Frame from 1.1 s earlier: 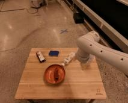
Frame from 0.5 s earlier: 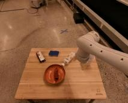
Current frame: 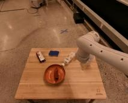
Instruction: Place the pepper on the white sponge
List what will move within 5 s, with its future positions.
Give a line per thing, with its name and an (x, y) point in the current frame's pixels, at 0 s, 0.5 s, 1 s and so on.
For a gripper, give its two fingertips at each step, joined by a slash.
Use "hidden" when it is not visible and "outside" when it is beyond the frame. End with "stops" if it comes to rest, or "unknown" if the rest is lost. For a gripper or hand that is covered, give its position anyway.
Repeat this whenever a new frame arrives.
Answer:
dark red pepper: (56, 74) (56, 74) (56, 74) (56, 74) (56, 74) (56, 74) (56, 74) (56, 74) (56, 74) (56, 74) (56, 71)
robot's right gripper: (82, 71)/(73, 62) (82, 71)/(73, 62) (82, 71)/(73, 62) (79, 71)/(69, 62) (68, 72)/(58, 66) (62, 74)/(51, 69) (61, 75)/(51, 72) (62, 78)/(52, 74) (61, 79)/(51, 76) (58, 79)/(52, 77) (55, 76)/(55, 76)

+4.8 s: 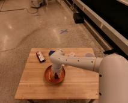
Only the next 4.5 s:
dark red pepper: (56, 73) (54, 67) (50, 62) (51, 61) (53, 59) (53, 55) (51, 53) (53, 52) stops
robot's right gripper: (56, 77)/(55, 77) (53, 72)/(53, 72) (49, 66)/(48, 66) (49, 66)/(48, 65) (52, 63)/(51, 63) (52, 60)/(51, 60) (50, 57)/(49, 57) (53, 55)/(52, 55) (54, 56)/(48, 55) (55, 57)/(45, 55)

